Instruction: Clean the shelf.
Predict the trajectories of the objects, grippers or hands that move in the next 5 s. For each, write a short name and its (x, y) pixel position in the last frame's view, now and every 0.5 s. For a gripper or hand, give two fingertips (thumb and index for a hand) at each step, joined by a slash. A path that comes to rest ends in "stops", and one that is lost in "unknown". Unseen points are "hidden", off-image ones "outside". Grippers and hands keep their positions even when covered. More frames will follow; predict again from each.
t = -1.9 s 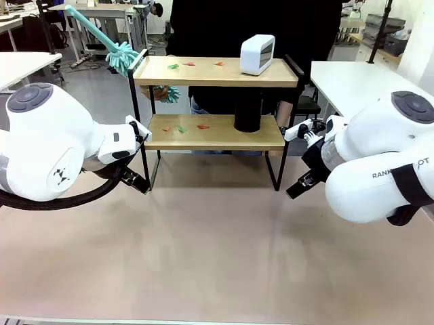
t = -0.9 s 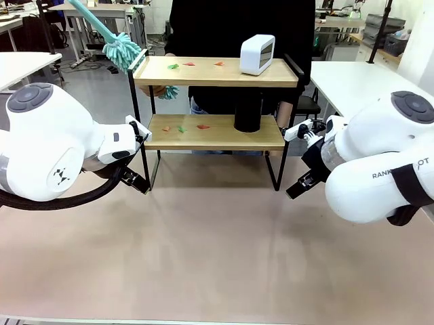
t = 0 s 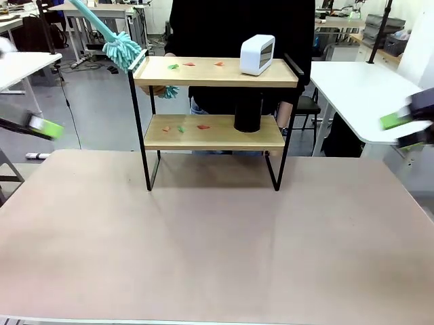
turquoise microfiber duster: (127, 56) (125, 55) (111, 68) (94, 87) (82, 106) (85, 106) (87, 105) (88, 103) (89, 102) stops
hand on the left: (153, 80)/(163, 89) (152, 80)/(162, 89) (142, 84)/(143, 96) (129, 92)/(127, 106) (121, 100)/(121, 115) (123, 100)/(122, 115) (125, 99)/(124, 114) stops
robot's left gripper: (26, 126)/(25, 132) outside outside outside outside outside outside outside (20, 79)/(28, 116) (23, 79)/(29, 117) (32, 85)/(35, 125)
robot's right gripper: (401, 141)/(388, 117) outside outside outside stops

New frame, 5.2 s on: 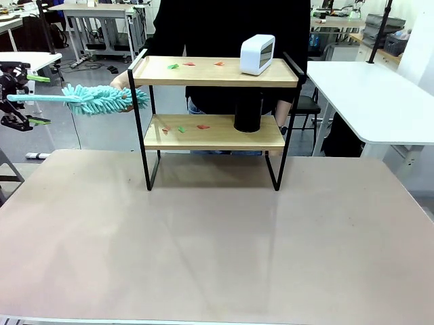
turquoise microfiber duster: (86, 100) (85, 98) (85, 97) (85, 97) (84, 96) (80, 88) (73, 75) (28, 64) (28, 118) (19, 118) (9, 119)
hand on the left: (125, 96)/(123, 111) (123, 95)/(122, 111) (123, 95)/(121, 110) (123, 95)/(121, 110) (123, 93)/(120, 109) (113, 96)/(118, 116) (98, 101)/(115, 129) (178, 148)/(172, 156) (176, 148)/(170, 156) (188, 148)/(182, 156) (199, 149)/(194, 156)
hand on the right: (269, 152)/(273, 159) (269, 152)/(273, 159) (269, 152)/(273, 159) (269, 152)/(273, 159) (269, 152)/(273, 159) (269, 152)/(273, 159) (268, 152)/(272, 159) (259, 150)/(263, 158) (265, 149)/(270, 157) (257, 105)/(268, 118) (248, 60)/(266, 80)
robot's left gripper: (34, 84)/(37, 123) (44, 80)/(46, 118) (47, 80)/(48, 118) (52, 96)/(52, 102) (52, 95)/(52, 102) (52, 96)/(52, 101) (29, 81)/(30, 87) outside outside outside outside

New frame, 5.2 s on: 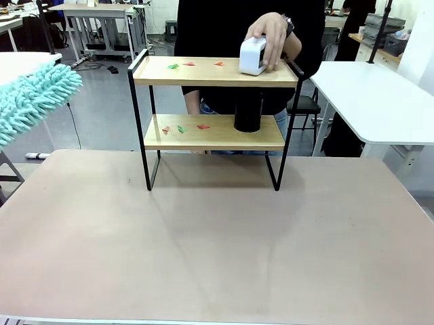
turquoise microfiber duster: (5, 119) (5, 119) (5, 113) (17, 87) (49, 41) (70, 14) (80, 18) (123, 34) (142, 47) (161, 58) (182, 60)
white digital clock: (256, 54) (249, 21) (231, 11) (223, 9) (231, 4) (242, 2) (255, 1) (254, 1) stops
red paper scrap: (189, 64) (189, 64) (189, 64) (189, 64) (189, 64) (189, 64) (189, 64) (189, 64) (191, 64) (196, 64) (221, 65)
hand on the left: (204, 149)/(199, 156) (196, 149)/(191, 156) (186, 149)/(181, 156) (182, 150)/(175, 156) (184, 150)/(177, 156) (192, 150)/(185, 156) (203, 150)/(198, 156) stops
hand on the right: (245, 43)/(265, 64) (244, 10)/(248, 19) (228, 2)/(222, 0) (220, 2)/(214, 0) (227, 2)/(222, 0) (239, 1)/(233, 0) (252, 1)/(247, 0) (251, 1)/(245, 0) stops
robot's left gripper: outside outside outside outside outside (32, 26)/(32, 34) (31, 24)/(31, 31) (102, 46)/(99, 51) (126, 64)/(122, 68) (143, 77)/(139, 80) (160, 79)/(156, 82)

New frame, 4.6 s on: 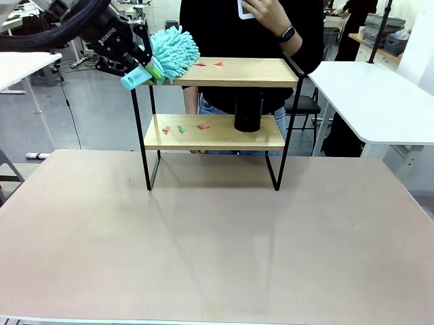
turquoise microfiber duster: (165, 58) (186, 61) (201, 72) (199, 85) (195, 85) (145, 71) (60, 65) (25, 85) (3, 94) stops
white digital clock: (252, 1) (251, 1) (251, 2) (252, 3) (252, 3) (254, 3) (258, 14) (261, 39) (264, 55) stops
black cup: (248, 110) (248, 110) (248, 110) (248, 110) (248, 110) (248, 110) (248, 110) (248, 110) (248, 110) (249, 110) (246, 98)
red paper scrap: (200, 64) (226, 66) (245, 106) (226, 171) (219, 197) stops
orange paper scrap: (219, 64) (229, 64) (279, 79) (298, 160) (305, 192) stops
hand on the right: (248, 1)/(243, 0) (248, 1)/(242, 0) (248, 1)/(243, 0) (248, 1)/(243, 0) (249, 1)/(244, 0) (250, 1)/(246, 0) (252, 9)/(254, 13) (251, 30)/(268, 45) (243, 43)/(277, 19) (237, 82)/(264, 82) (235, 91)/(248, 103)
robot's left gripper: (147, 76)/(143, 79) (163, 81)/(159, 84) (162, 92)/(159, 95) (137, 103)/(136, 106) (122, 101)/(123, 104) (80, 58)/(81, 64) outside outside outside stops

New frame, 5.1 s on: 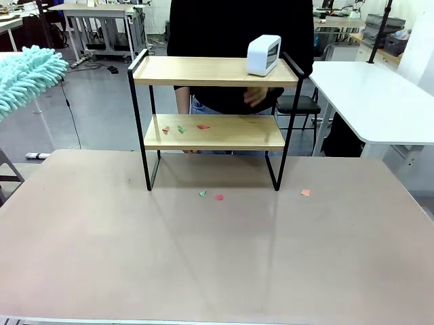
turquoise microfiber duster: (3, 94) (3, 94) (4, 114) (16, 153) (28, 192) (52, 172) (76, 152) (99, 141) (121, 138) (143, 137) (159, 134)
black cup: (244, 92) (247, 1) (238, 7) (252, 4) (267, 0) (264, 0) stops
hand on the left: (193, 150)/(189, 156) (184, 150)/(179, 156) (179, 148)/(174, 156) (190, 149)/(184, 156) (200, 150)/(195, 156) stops
hand on the right: (236, 84)/(245, 94) (241, 0)/(248, 0) (235, 2)/(238, 9) (250, 1)/(253, 4) (265, 0)/(267, 0) (263, 0)/(265, 1) stops
robot's left gripper: outside outside outside outside outside outside (31, 178)/(30, 183) (52, 188)/(50, 193) (93, 166)/(91, 171) (126, 161)/(123, 165) (147, 157)/(143, 161)

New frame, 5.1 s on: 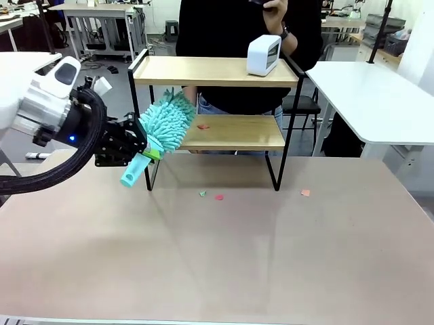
turquoise microfiber duster: (162, 133) (159, 132) (161, 132) (163, 138) (167, 144) (173, 155) (173, 183) (172, 212) (147, 187) (108, 151) (84, 160)
red paper scrap: (203, 127) (203, 127) (203, 127) (203, 127) (203, 127) (207, 127) (217, 128) (227, 129) stops
robot's left gripper: (149, 159)/(145, 162) (148, 159)/(145, 162) (154, 156)/(151, 159) (155, 162)/(151, 165) (157, 170)/(154, 173) (165, 183)/(162, 186) (162, 216)/(159, 219) (120, 250)/(119, 252) (105, 222)/(104, 224) (24, 188)/(25, 192) (11, 196)/(12, 200)

